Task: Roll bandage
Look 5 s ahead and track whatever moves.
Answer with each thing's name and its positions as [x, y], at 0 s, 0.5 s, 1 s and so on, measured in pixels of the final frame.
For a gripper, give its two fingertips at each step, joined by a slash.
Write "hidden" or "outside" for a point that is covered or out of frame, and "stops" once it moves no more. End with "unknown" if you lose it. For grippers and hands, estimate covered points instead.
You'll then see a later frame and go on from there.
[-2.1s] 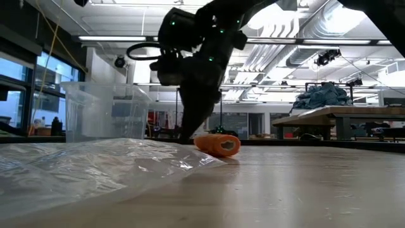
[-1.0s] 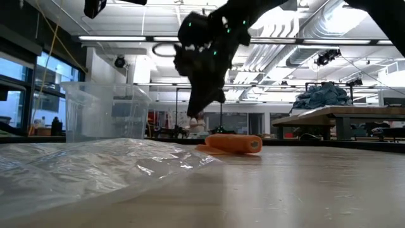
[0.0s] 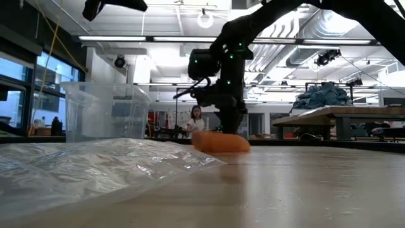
orange bandage roll: [220, 142] [220, 142] [220, 142] [222, 143] [223, 144] [223, 144] [225, 144] [237, 144] [250, 144] [251, 144] [257, 144]
robot's left gripper: [147, 7]/[147, 7] [146, 16]/[146, 16] [145, 28]/[145, 28] [145, 29]/[145, 29] [148, 69]/[148, 69] [176, 124]/[176, 124] [167, 134]/[167, 134] [141, 156]/[141, 156] [138, 129]/[138, 129] [159, 138]/[159, 138] [150, 151]/[150, 151]
robot's right gripper: [227, 143]/[227, 143] [200, 124]/[200, 124] [196, 127]/[196, 127] [211, 142]/[211, 142] [214, 119]/[214, 119] [214, 136]/[214, 136] [211, 137]/[211, 137] [231, 141]/[231, 141] [241, 142]/[241, 142] stops

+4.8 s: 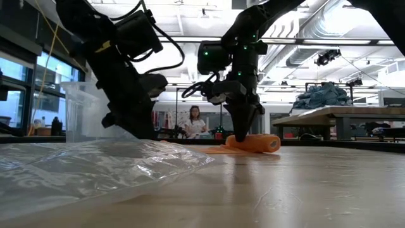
orange bandage roll: [252, 144] [265, 144] [263, 144] [262, 144] [262, 144] [249, 142] [220, 141] [217, 142] [211, 142] [199, 141] [186, 141]
robot's left gripper: [155, 144]/[155, 144] [134, 157]/[134, 157] [130, 149]/[130, 149] [130, 147]/[130, 147] [126, 149]/[126, 149] [125, 149]/[125, 149] [112, 152]/[112, 152] [109, 153]/[109, 153] stops
robot's right gripper: [239, 142]/[239, 142] [254, 142]/[254, 142] [254, 143]/[254, 143] [247, 117]/[247, 117] [288, 148]/[288, 148] [270, 149]/[270, 149] [241, 130]/[241, 130] [256, 145]/[256, 145] [241, 156]/[241, 156] [215, 132]/[215, 132] [170, 111]/[170, 111]

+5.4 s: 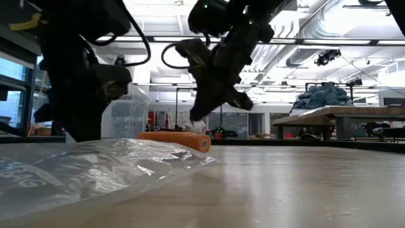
orange bandage roll: [176, 141] [173, 141] [167, 140] [159, 140] [157, 139] [157, 139] [157, 139] [157, 139] [154, 139] [148, 139] [146, 139]
robot's left gripper: [95, 154]/[95, 154] [92, 154]/[92, 154] [93, 154]/[93, 154] [86, 155]/[86, 155] [68, 159]/[68, 159] [87, 131]/[87, 131] [75, 158]/[75, 158] [37, 152]/[37, 152] [103, 154]/[103, 154] [70, 161]/[70, 161] [83, 153]/[83, 153]
robot's right gripper: [193, 120]/[193, 120] [229, 158]/[229, 158] [198, 144]/[198, 144] [172, 143]/[172, 143] [184, 127]/[184, 127] [203, 137]/[203, 137] [209, 141]/[209, 141] [218, 146]/[218, 146] [217, 146]/[217, 146] [210, 142]/[210, 142] [198, 143]/[198, 143]

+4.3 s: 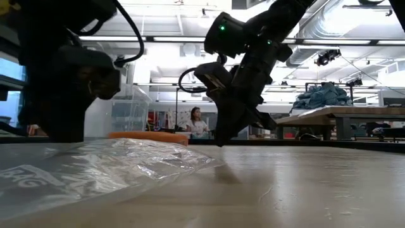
orange bandage roll: [149, 139] [147, 139] [145, 139] [146, 135] [149, 130] [152, 125] [147, 135] [145, 137] stops
robot's left gripper: [73, 161]/[73, 161] [82, 157]/[82, 157] [113, 100]/[113, 100] [120, 31]/[120, 31] outside outside outside outside [91, 89]/[91, 89] [93, 134]/[93, 134] [63, 145]/[63, 145]
robot's right gripper: [217, 146]/[217, 146] [200, 139]/[200, 139] [188, 116]/[188, 116] [131, 115]/[131, 115] [105, 133]/[105, 133] [135, 143]/[135, 143] [148, 136]/[148, 136] [168, 114]/[168, 114] [188, 138]/[188, 138] [184, 127]/[184, 127] [181, 130]/[181, 130]

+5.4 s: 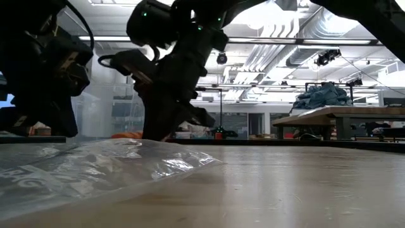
orange bandage roll: [139, 137] [130, 136] [135, 137] [136, 138] [136, 138] [139, 139] [169, 142] [224, 146] [249, 148] [242, 146] [223, 142]
robot's left gripper: [73, 135]/[73, 135] [89, 109]/[89, 108] [85, 85]/[85, 85] [95, 74]/[95, 74] [109, 68]/[109, 68] [118, 62]/[118, 62] [118, 58]/[118, 58] [121, 49]/[121, 49] [122, 78]/[122, 78] [134, 118]/[134, 118] [129, 119]/[129, 119]
robot's right gripper: [148, 151]/[148, 151] [121, 137]/[121, 137] [124, 127]/[124, 127] [129, 110]/[129, 110] [137, 115]/[137, 115] [124, 130]/[124, 130] [152, 150]/[152, 150] [220, 147]/[220, 147] [285, 110]/[285, 110] [290, 162]/[290, 162] [243, 140]/[243, 140]

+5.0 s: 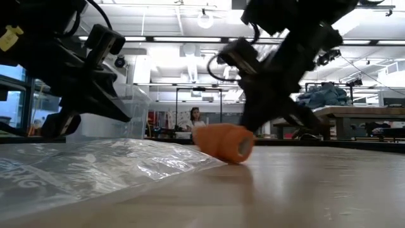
orange bandage roll: [223, 142] [204, 142] [184, 142] [180, 142] [191, 141] [228, 114] [262, 72] [270, 54] [271, 55] [269, 35] hidden
clear plastic zip bag: [92, 172] [92, 172] [92, 172] [92, 172] [92, 172] [92, 172] [92, 172] [92, 172] [92, 179] [182, 81] [218, 49]
robot's left gripper: [129, 119]/[129, 119] [130, 108]/[130, 108] [138, 44]/[138, 44] [133, 36]/[133, 36] [108, 68]/[108, 68] [122, 64]/[122, 64] [164, 105]/[155, 92] [148, 151]/[129, 134] [130, 143]/[129, 142] [172, 38]/[171, 38] [198, 13]/[198, 13]
robot's right gripper: [243, 140]/[243, 140] [163, 124]/[163, 124] [182, 101]/[183, 102] [165, 107]/[187, 121] [167, 147]/[194, 156] [212, 127]/[216, 129] [253, 82]/[254, 83] [261, 63]/[262, 64] [263, 63]/[264, 64] [265, 44]/[266, 46] outside

